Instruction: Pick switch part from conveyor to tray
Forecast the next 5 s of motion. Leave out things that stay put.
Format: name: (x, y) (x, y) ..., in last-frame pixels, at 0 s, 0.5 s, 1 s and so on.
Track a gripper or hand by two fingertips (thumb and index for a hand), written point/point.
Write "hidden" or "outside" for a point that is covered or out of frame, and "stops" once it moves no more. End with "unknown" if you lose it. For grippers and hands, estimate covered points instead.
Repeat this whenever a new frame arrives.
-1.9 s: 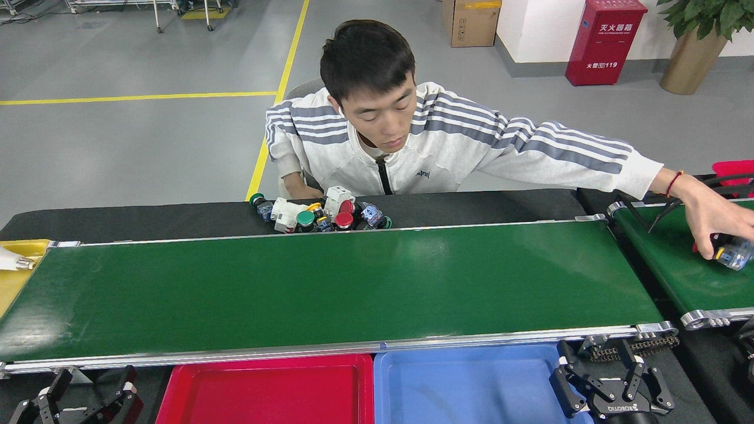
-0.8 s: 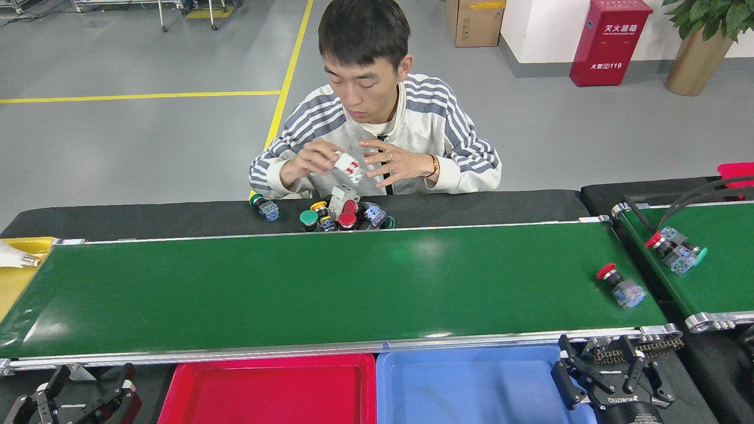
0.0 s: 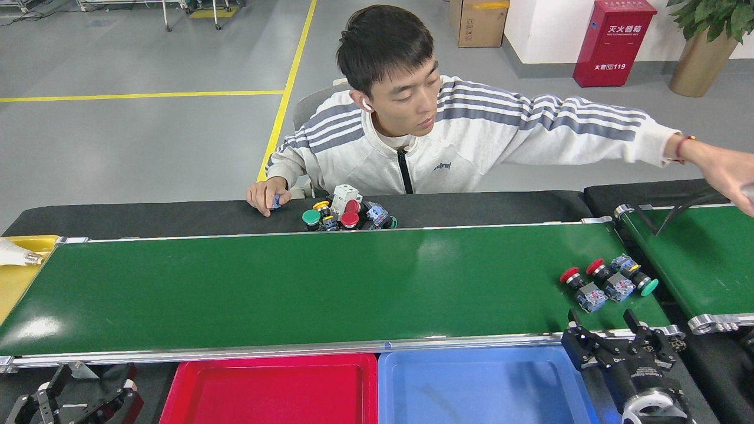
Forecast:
red push-button switch: (583, 290) (560, 292) (549, 287) (526, 282) (493, 286) (381, 360) (321, 391) (317, 385) (320, 383) stops
red push-button switch: (610, 279) (588, 281) (568, 280) (544, 276) (511, 284) (390, 368) hidden hidden hidden hidden hidden
green push-button switch: (635, 274) (613, 279) (591, 279) (573, 274) (551, 268) (540, 274) (515, 275) (486, 273) (462, 273) (442, 271) (415, 279)
white circuit breaker: (752, 194) (738, 239) (717, 242) (700, 249) (694, 261) (685, 279) (659, 287) (627, 286) (604, 287) (585, 289) (561, 288)
green push-button switch: (271, 203) (286, 183) (452, 175) hidden (744, 250) (735, 263) (717, 269) (691, 277) (671, 289) (655, 296) (630, 296)
white circuit breaker: (346, 200) (351, 199) (353, 199) (357, 199) (376, 194) hidden hidden (750, 254) (739, 259) (729, 270) (705, 278)
yellow push-button switch: (326, 216) (331, 214) (333, 214) (338, 214) (379, 205) (608, 178) (731, 211) (729, 260) hidden (753, 306) (733, 298)
green mushroom-button switch: hidden hidden hidden hidden hidden (683, 183) hidden (725, 267) (701, 272) (665, 266) (633, 262)
red push-button switch: (350, 221) (355, 221) (356, 221) (360, 220) (370, 220) (383, 220) (384, 220) (378, 220) (380, 219) (395, 213) (407, 213)
red mushroom-button switch: (355, 211) (359, 210) (361, 210) (365, 210) (379, 217) (394, 218) (396, 218) (391, 218) (392, 216) (476, 190) hidden
green push-button switch: (379, 216) (384, 216) (386, 216) (389, 216) (397, 217) (414, 218) stops
green mushroom-button switch: (311, 220) (316, 219) (318, 219) (322, 219) (328, 218) (342, 216) (342, 216) (337, 217) (355, 215) (378, 217) (392, 219)
hand on the left: (284, 201)/(269, 213) (293, 175)/(286, 191) (433, 152)/(437, 186) (372, 191)/(337, 201) (389, 193)/(374, 204) (589, 188)/(613, 176) outside (412, 183)/(396, 194) (396, 200)/(385, 211) (405, 207)/(395, 220) (419, 211)/(403, 224)
hand on the right: (752, 214)/(753, 194) (622, 175)/(656, 187) (450, 171)/(442, 190) outside (599, 187)/(616, 200) (533, 194)/(533, 201) (501, 198)/(492, 202) (492, 194)/(482, 200) (433, 195)/(421, 203) (481, 177)/(479, 194) outside
robot's left gripper: (72, 371)/(133, 369) (74, 371)/(135, 370) (75, 371)/(136, 369) (75, 371)/(136, 369) (85, 367)/(144, 366) (82, 364)/(142, 363) (94, 348)/(152, 349) (92, 361)/(150, 361) (90, 349)/(148, 348) (95, 342)/(153, 342) (106, 340)/(162, 341)
robot's right gripper: (627, 312)/(575, 312) (599, 302)/(551, 303) (594, 294)/(547, 295) (565, 282)/(520, 286) (512, 273)/(502, 275) (402, 310)/(383, 335) (359, 337)/(330, 386) (623, 368)/(564, 361) (520, 287)/(472, 294) (456, 259)/(429, 266) (418, 274)/(418, 275)

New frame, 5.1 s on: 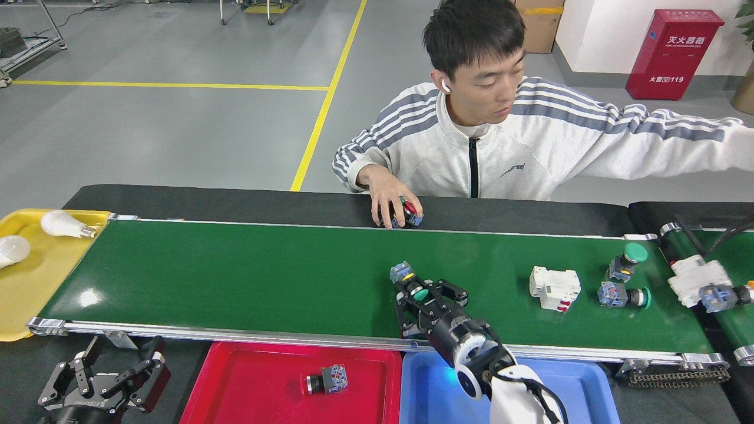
red push-button switch: (324, 380) (319, 379) (312, 382) (314, 381) (317, 380) (318, 379) (319, 379) (315, 379) (300, 379) stops
green push-button switch: (409, 281) (358, 401) (349, 409) (350, 408) (352, 408) (353, 408) (354, 408) (353, 409) (342, 413) stops
white circuit breaker: (555, 287) (527, 286) (493, 284) (470, 283) (448, 283) (422, 282) (397, 280) (374, 279) (330, 281) (310, 280) (287, 279)
green push-button switch: (624, 296) (597, 294) (561, 290) (536, 290) (514, 289) (490, 287) (464, 284) (441, 283) (396, 282) (376, 281) (352, 281)
white circuit breaker: (699, 279) (654, 271) (609, 265) (585, 265) (564, 265) (539, 264) (513, 264) (491, 264) (444, 260) (423, 260) (400, 259)
yellow push-button switch: (727, 296) (629, 318) (592, 312) (567, 312) (549, 309) (537, 305) (447, 332) (340, 383) (322, 397) stops
green mushroom-button switch: (627, 263) (598, 260) (564, 256) (541, 255) (519, 254) (495, 254) (470, 253) (448, 252) (402, 251) (382, 251) (360, 250)
red push-button switch: (408, 213) (423, 210) (609, 142) (669, 229) (670, 279) (632, 294) (605, 297) (582, 298) (533, 288) (513, 288) (487, 285)
red mushroom-button switch: hidden hidden (728, 259) hidden (753, 254) (740, 254) (726, 260) (707, 266) (673, 310) (623, 330) (594, 330)
green push-button switch: (411, 218) (416, 218) hidden (728, 261) (715, 261) (655, 268) (604, 272) (582, 273) (534, 264) (515, 264) (492, 264)
green mushroom-button switch: (395, 219) (401, 218) hidden hidden hidden (747, 292) (734, 291) (701, 295) (642, 299) (620, 298) (596, 296)
red push-button switch: hidden hidden hidden hidden hidden hidden (748, 294) (734, 291) (649, 272) (627, 277) (603, 279)
hand on the left: (421, 213)/(402, 225) (436, 211)/(422, 222) (613, 155)/(625, 129) (684, 152)/(705, 144) (630, 175)/(648, 171) (563, 194)/(577, 186) (564, 194)/(579, 186) (568, 195)/(582, 187) (543, 189)/(557, 180) stops
hand on the right: outside (674, 186)/(688, 210) (500, 190)/(490, 198) (500, 195)/(490, 202) (517, 204)/(507, 211) (530, 210)/(521, 217) (532, 211)/(522, 218) (535, 212)/(525, 219) (513, 206)/(504, 213) stops
robot's left gripper: (104, 341)/(161, 341) (105, 338)/(162, 339) (116, 339)/(170, 343) (120, 337)/(175, 343) (121, 335)/(175, 340) (121, 334)/(175, 339) (119, 336)/(173, 341) (121, 321)/(174, 325) (213, 300)/(262, 316) (256, 288)/(302, 300) (257, 284)/(300, 294)
robot's right gripper: (403, 287)/(403, 288) (382, 337)/(349, 379) (612, 370)/(557, 358) (587, 333)/(534, 322) (563, 318)/(513, 308) (558, 298)/(531, 293) (483, 303)/(474, 306) (359, 349)/(323, 391) (598, 362)/(545, 352) (537, 297)/(487, 291) (516, 290)/(477, 286)

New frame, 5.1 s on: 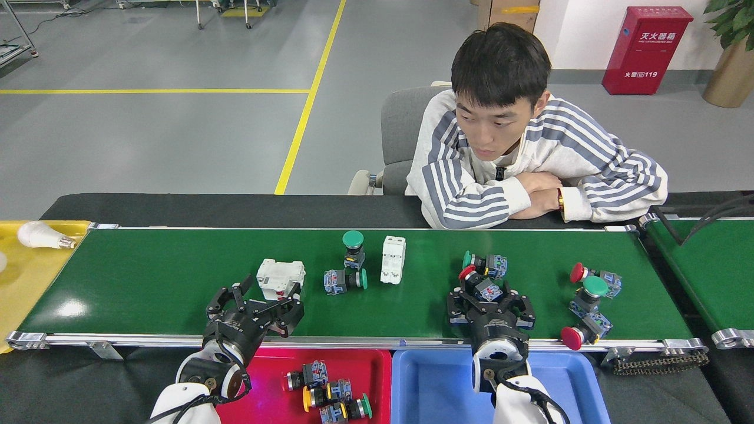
red push-button switch: (305, 377) (302, 377) (303, 377) (301, 379) (304, 379) (304, 379) (316, 376) (312, 374) (312, 373) (305, 375) (281, 384)
white circuit breaker: (280, 279) (259, 280) (240, 285) (274, 321) (430, 390) (454, 417) (466, 419) (457, 419) (457, 418) (452, 415) (435, 405)
green push-button switch: (345, 280) (318, 280) (294, 281) (266, 281) (244, 281) (221, 281) (212, 275) (185, 273) (161, 272) (127, 277) (66, 297)
white circuit breaker: (394, 259) (365, 259) (341, 259) (314, 260) (293, 260) (269, 260) (261, 255) (233, 254) (210, 252) (177, 256) (119, 270)
yellow push-button switch: (328, 395) (324, 395) (322, 396) (320, 398) (322, 398) (322, 398) (334, 394) (330, 392) (329, 391) (322, 391) (299, 401)
green mushroom-button switch: (353, 250) (326, 250) (304, 250) (276, 251) (255, 251) (231, 251) (225, 244) (199, 244) (176, 243) (144, 247) (83, 264)
red push-button switch: (481, 284) (432, 292) (320, 396) (303, 410) (305, 409) (305, 409) (318, 406) (313, 405) (313, 404) (310, 403) hidden
red mushroom-button switch: (587, 330) (555, 329) (528, 330) (499, 331) (475, 332) (448, 332) (433, 334) (393, 331) (363, 310) (344, 315) (287, 385)
green push-button switch: (485, 264) (463, 262) (439, 262) (413, 263) (392, 263) (369, 263) (359, 260) (331, 259) (308, 258) (275, 260) (222, 269)
green mushroom-button switch: (589, 296) (558, 293) (532, 294) (504, 295) (481, 297) (454, 297) (440, 298) (406, 293) (362, 282) (312, 271) (264, 277)
red push-button switch: (596, 279) (568, 277) (543, 278) (517, 278) (495, 279) (472, 279) (460, 281) (430, 279) (404, 276) (371, 275) (320, 279)
hand on the left: (548, 190)/(562, 183) (542, 188)/(556, 180) (544, 189)/(558, 181) (544, 189)/(558, 182) (549, 190)/(564, 183) (551, 191)/(565, 183) (570, 196)/(585, 189) (565, 196)/(580, 187) (565, 195)/(579, 187) (555, 193)/(569, 185) (521, 186)/(535, 178)
hand on the right: (518, 207)/(509, 214) (513, 206)/(503, 213) (516, 207)/(507, 214) (517, 208)/(508, 215) (522, 208)/(513, 216) (524, 208)/(515, 216) (542, 215)/(533, 222) (537, 213)/(528, 220) (536, 213)/(527, 220) (527, 211)/(518, 218) (496, 206)/(487, 213)
robot's left gripper: (255, 279)/(298, 288) (241, 276)/(284, 281) (246, 275)/(248, 275) (280, 320)/(283, 322) (422, 366)/(459, 407) (383, 351)/(428, 384) (135, 340)/(189, 341) (129, 299)/(178, 299) (175, 265)/(218, 271) (170, 256)/(213, 256) (102, 278)/(146, 271)
robot's right gripper: (490, 281)/(480, 281) (433, 288)/(432, 288) (354, 341)/(317, 386) (585, 369)/(528, 368) (590, 367)/(534, 365) (639, 368)/(580, 363) (516, 316)/(470, 334) (424, 319)/(385, 347) (376, 292)/(353, 307) (349, 304)/(346, 306) (290, 359)/(263, 415)

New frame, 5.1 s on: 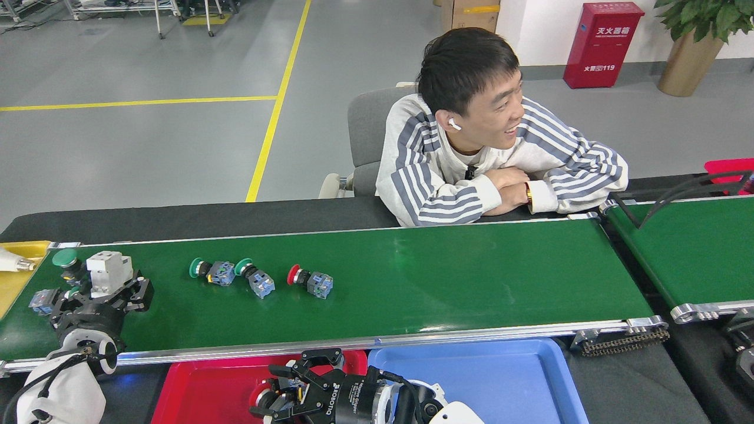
red push-button switch: (277, 385) (258, 391) (257, 393) (264, 392) (266, 391) (278, 385) (289, 380) (287, 382) (269, 388) (266, 390) (284, 383)
green push-button switch: hidden (313, 421) (314, 422) (319, 421) (322, 420) (332, 419) (340, 417) (338, 418) (323, 420) (322, 420) (337, 419)
white circuit breaker: (432, 403) (415, 408) (417, 408) (424, 410) (427, 410) (438, 411) (447, 412) (446, 412) (431, 410) (429, 409) (443, 412)
green push-button switch: (54, 300) (5, 313) hidden hidden hidden (4, 296) (7, 292) (5, 294) hidden hidden hidden
white circuit breaker: (108, 273) (62, 293) (106, 284) (289, 350) (384, 392) (399, 395) (405, 393) (403, 393) (387, 392) (385, 392) (401, 394)
yellow push-button switch: (295, 403) (278, 408) (278, 409) (284, 408) (286, 408) (298, 403) (308, 399) (306, 399) (290, 405) (287, 407) (305, 401)
green mushroom-button switch: (72, 267) hidden hidden hidden hidden hidden (1, 313) hidden hidden hidden hidden
red push-button switch: hidden hidden hidden hidden hidden (298, 418) (300, 417) (298, 418) (281, 422) (279, 422) (296, 419)
green push-button switch: (212, 271) (152, 290) (164, 281) (158, 275) (133, 277) (128, 270) (122, 262) (93, 265) (35, 285) (6, 292) (24, 272)
green mushroom-button switch: (254, 278) (197, 293) (189, 296) (173, 296) (147, 298) (138, 292) (129, 284) (99, 285) (40, 306) (13, 310) (18, 293)
red push-button switch: (311, 280) (255, 292) (228, 296) (209, 297) (184, 299) (175, 294) (164, 288) (134, 289) (74, 307) (92, 308) (204, 372)
hand on the left: (515, 185)/(529, 177) (478, 179)/(492, 169) (476, 178)/(490, 168) (485, 179)/(499, 170) (489, 180)/(503, 171) (507, 183)/(521, 174) (525, 186)/(539, 177) (523, 185)/(537, 177) (495, 181)/(509, 172) (489, 180)/(503, 170) (519, 184)/(533, 176)
hand on the right: (490, 205)/(481, 212) (457, 201)/(448, 208) (456, 200)/(447, 207) (465, 201)/(456, 208) (469, 201)/(459, 208) (485, 203)/(475, 211) (500, 206)/(491, 213) (498, 205)/(488, 213) (473, 203)/(463, 210) (469, 202)/(460, 209) (495, 205)/(485, 212)
robot's left gripper: (93, 285)/(136, 276) (61, 298)/(69, 296) (111, 282)/(116, 282) (310, 368)/(314, 371) (380, 376)/(430, 411) (339, 357)/(391, 378) (129, 346)/(190, 342) (127, 290)/(179, 283) (56, 314)/(95, 302) (82, 309)/(90, 306) (213, 366)/(257, 385)
robot's right gripper: (285, 359)/(259, 417) (467, 280)/(428, 296) (606, 294)/(562, 294) (635, 289)/(586, 289) (631, 282)/(580, 283) (618, 299)/(567, 302) (623, 308)/(572, 311) (613, 309)/(564, 314) (587, 312)/(539, 321) (573, 318)/(527, 329) (602, 315)/(554, 322)

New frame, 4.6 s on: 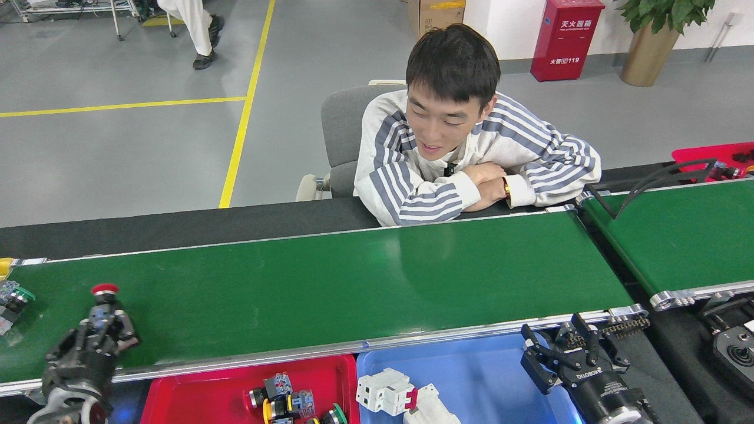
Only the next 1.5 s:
red push-button switch: (267, 390) (289, 382) (299, 377) (298, 379)
green push-button switch: (324, 420) (342, 419) (350, 417) (348, 418)
white circuit breaker: (430, 409) (447, 412) stops
white circuit breaker: (386, 392) (406, 395) (415, 396) (413, 396)
yellow push-button switch: (289, 406) (310, 400) (319, 397) (319, 398)
red push-button switch: (280, 422) (301, 418) (310, 416) (308, 417)
green push-button switch: (4, 291) (30, 267) (47, 257) (46, 258)
green mushroom-button switch: (11, 309) (20, 288) (28, 281) (25, 284)
red push-button switch: (105, 306) (233, 392) (270, 414) (267, 415)
hand on the left: (491, 180)/(505, 171) (527, 186)/(541, 178) (539, 183)/(551, 184) (440, 185)/(451, 190)
hand on the right: (471, 203)/(462, 210) (502, 206)/(492, 213) (498, 207)/(485, 219) (508, 209)/(496, 224)
robot's left gripper: (115, 311)/(123, 310) (215, 365)/(259, 385) (117, 370)/(173, 367) (109, 363)/(165, 359)
robot's right gripper: (574, 318)/(527, 329) (618, 317)/(567, 322) (644, 350)/(588, 351) (633, 349)/(578, 349)

